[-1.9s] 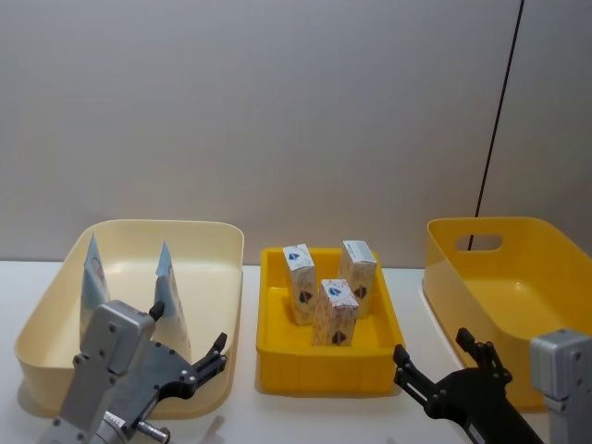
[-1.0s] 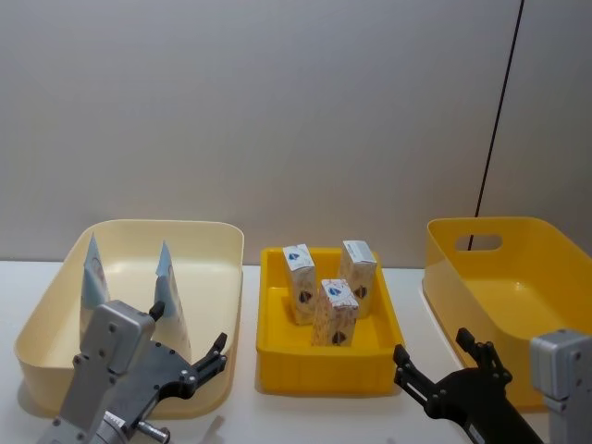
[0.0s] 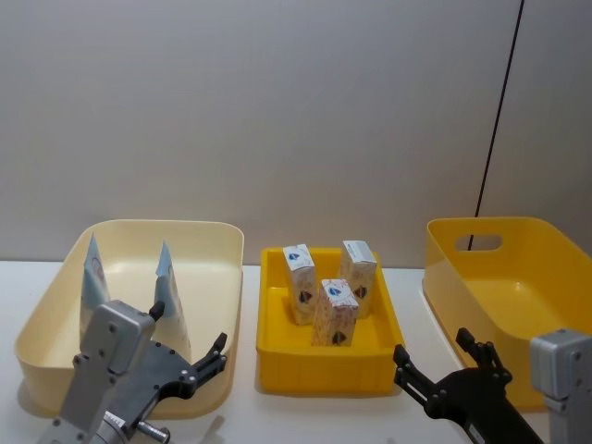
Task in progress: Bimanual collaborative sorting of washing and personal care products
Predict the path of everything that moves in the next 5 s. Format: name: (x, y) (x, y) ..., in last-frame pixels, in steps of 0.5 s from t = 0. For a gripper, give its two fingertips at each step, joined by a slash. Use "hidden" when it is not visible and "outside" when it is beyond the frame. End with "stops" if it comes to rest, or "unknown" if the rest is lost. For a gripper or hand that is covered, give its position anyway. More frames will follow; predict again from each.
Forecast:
blue and white tube: (170, 308) (170, 308) (170, 308) (170, 308) (170, 308) (170, 308) (171, 307) (177, 298) (216, 285) (255, 273) (287, 269)
left gripper: (161, 303)/(224, 335) (159, 302)/(222, 333) (148, 299)/(211, 325) (146, 293)/(207, 313) (144, 285)/(204, 303) (152, 283)/(196, 296) (166, 288)/(185, 292) (172, 275)/(190, 279) (213, 261)/(229, 267) (253, 248)/(269, 254) (287, 243)/(301, 251)

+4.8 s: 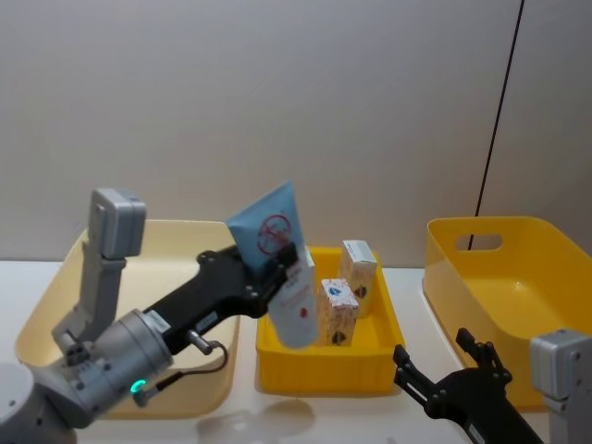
blue and white tube: (278, 265) (300, 275) (322, 285) (325, 287) (326, 287) (327, 288) (326, 286) (333, 281) (351, 273) (380, 262) (451, 236)
left gripper: (278, 240)/(292, 247) (301, 249)/(315, 257) (324, 259)/(338, 266) (327, 260)/(340, 267) (327, 260)/(341, 268) (327, 260)/(341, 268) (327, 260)/(341, 268) (324, 258)/(345, 271) (316, 252)/(353, 276) (310, 248)/(360, 281) (310, 248)/(360, 281)
right gripper: (399, 347)/(462, 330) (395, 349)/(456, 330) (391, 352)/(450, 330) (380, 369)/(431, 337) (361, 366)/(407, 326) (333, 357)/(378, 313) (306, 345)/(350, 306) (308, 335)/(345, 304) (329, 324)/(362, 299) (359, 309)/(389, 289) (423, 274)/(459, 262)

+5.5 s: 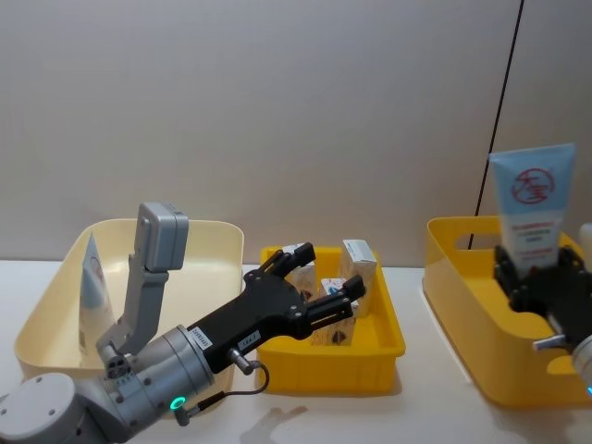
blue and white tube: (531, 216) (583, 220) (588, 246) (574, 287) (537, 299) (515, 306) stops
left gripper: (310, 248)/(360, 281) (310, 248)/(360, 281) (310, 248)/(360, 281) (310, 248)/(360, 281) (310, 248)/(360, 281) (309, 248)/(359, 282) (286, 261)/(338, 294) (240, 280)/(296, 312) (196, 293)/(256, 324) (164, 300)/(227, 331) (163, 302)/(226, 333)
right gripper: (500, 250)/(540, 245) (558, 249)/(590, 246) (568, 266)/(590, 263) (552, 270)/(590, 269) (547, 267)/(590, 266) (542, 251)/(590, 251) (536, 223)/(590, 224) (504, 240)/(568, 235) (452, 290)/(519, 278) (408, 333)/(472, 318) (400, 335)/(463, 319)

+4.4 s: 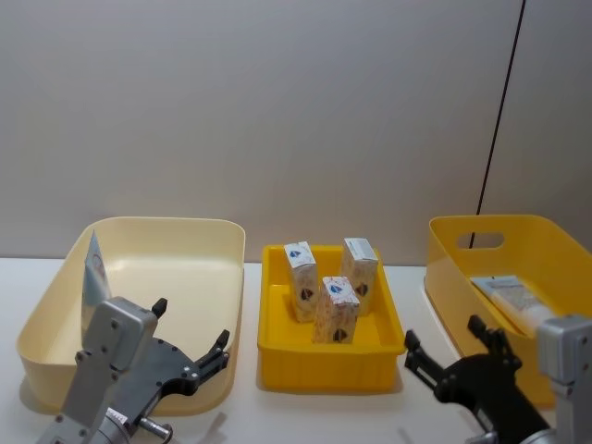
pink patterned carton: (337, 310) (337, 312) (337, 313) (337, 314) (337, 314) (337, 314) (337, 313) (336, 311) (341, 285) (370, 234) (448, 182)
right gripper: (410, 333)/(474, 317) (401, 335)/(465, 319) (393, 336)/(456, 321) (371, 317)/(431, 301) (344, 305)/(402, 291) (327, 302)/(381, 290) (327, 298)/(365, 290) (329, 293)/(358, 287) (334, 264)/(364, 258) (365, 212)/(397, 205) (447, 161)/(485, 156)

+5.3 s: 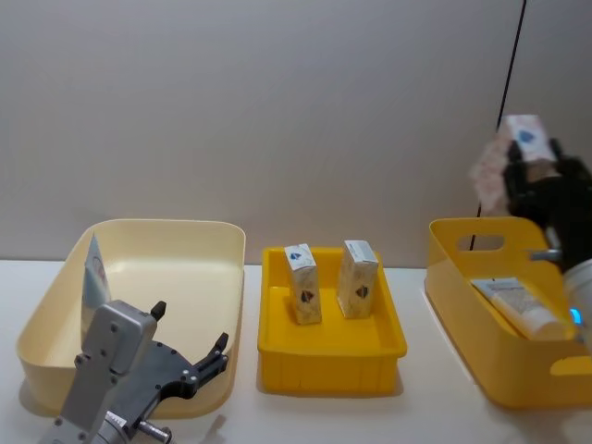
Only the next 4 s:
pink patterned carton: (512, 165) (574, 198) (568, 250) (557, 281) (550, 321) (548, 339) stops
right gripper: (513, 142)/(554, 140) (577, 173)/(590, 172) (568, 222)/(590, 221) (549, 253)/(587, 251) (534, 261)/(590, 261) (526, 258)/(590, 259) (514, 256)/(584, 254) (459, 295)/(527, 285) (412, 332)/(476, 317)

